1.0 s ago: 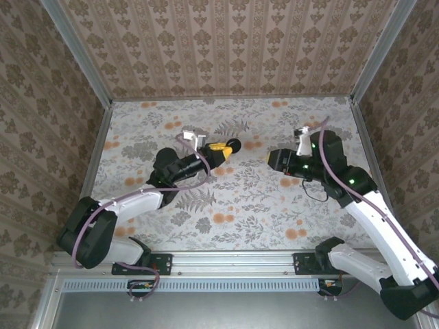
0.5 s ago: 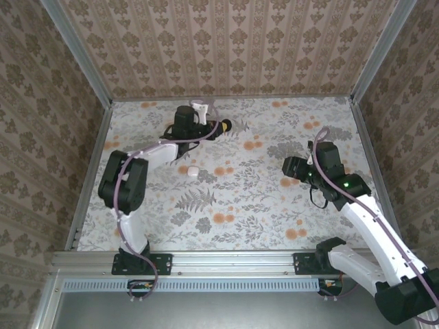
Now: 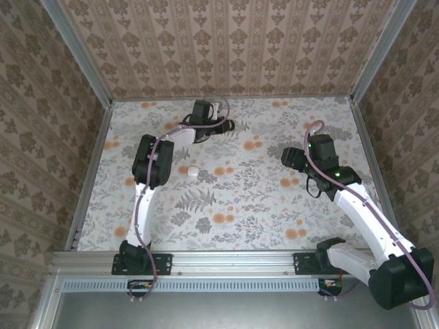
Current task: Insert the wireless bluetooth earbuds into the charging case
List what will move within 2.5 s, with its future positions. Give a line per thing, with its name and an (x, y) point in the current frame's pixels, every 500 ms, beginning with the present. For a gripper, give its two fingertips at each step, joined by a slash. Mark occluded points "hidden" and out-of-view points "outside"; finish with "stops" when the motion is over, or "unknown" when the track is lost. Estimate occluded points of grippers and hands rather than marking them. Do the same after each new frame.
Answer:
robot's left gripper: (227, 126)/(229, 126) (222, 122)/(229, 122) (193, 107)/(208, 109) (150, 136)/(169, 138) (136, 156)/(157, 156) (137, 159)/(159, 159)
robot's right gripper: (287, 154)/(306, 158) (291, 152)/(312, 157) (298, 150)/(324, 155) (297, 161)/(322, 163) (294, 152)/(319, 153) (295, 152)/(319, 153)

